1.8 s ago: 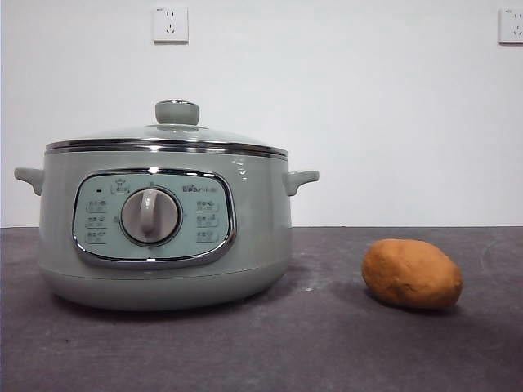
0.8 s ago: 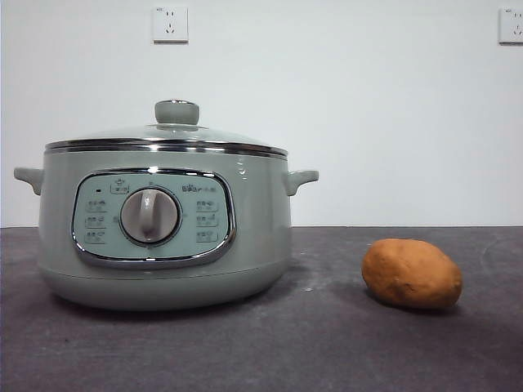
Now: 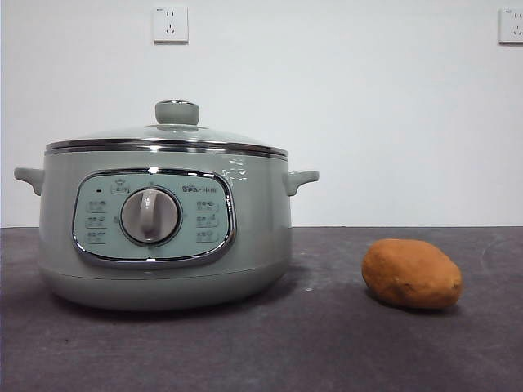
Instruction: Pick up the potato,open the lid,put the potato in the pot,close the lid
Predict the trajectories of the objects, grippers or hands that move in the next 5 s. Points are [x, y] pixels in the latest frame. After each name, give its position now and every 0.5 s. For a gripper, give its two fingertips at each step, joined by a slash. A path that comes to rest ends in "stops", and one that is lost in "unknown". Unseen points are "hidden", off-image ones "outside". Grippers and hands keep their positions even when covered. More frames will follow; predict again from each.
orange-brown potato: [412, 274] [412, 274] [412, 274] [412, 274] [412, 274] [409, 274] [442, 212] [477, 129] [486, 104] [472, 97] [373, 62]
glass pot lid with knob: [168, 134] [168, 134] [168, 134] [168, 134] [168, 134] [168, 134] [168, 134] [168, 134] [168, 134] [150, 90] hidden
left gripper: outside outside outside outside outside outside [109, 22]/[135, 0] [140, 81]/[180, 63] [159, 120]/[200, 109] [140, 73]/[179, 66] outside
right gripper: outside outside [424, 2]/[483, 20] [407, 51]/[481, 103] [365, 233]/[444, 232] [365, 267]/[432, 256] [394, 220]/[464, 204] [425, 135]/[499, 118] [433, 110]/[507, 92] [421, 101]/[495, 87] [329, 61]/[399, 59]

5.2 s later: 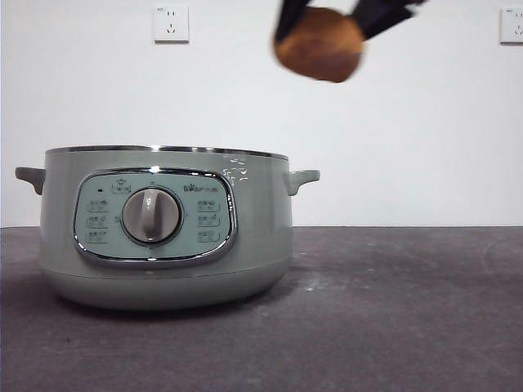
orange-brown potato: [319, 44] [213, 92] hidden hidden hidden hidden hidden hidden hidden hidden hidden
glass pot lid with knob: hidden hidden hidden hidden [86, 0] [141, 58] [171, 123] [171, 132] stops
left gripper: outside outside outside outside outside [140, 15]/[178, 22] [168, 104]/[205, 107] [163, 120]/[202, 118] [159, 120]/[204, 116] [155, 121]/[208, 114] outside
right gripper: [279, 40]/[347, 45] [170, 129]/[225, 129] [151, 201]/[203, 200] [142, 209]/[207, 208] [245, 0]/[315, 4] outside outside outside outside outside outside

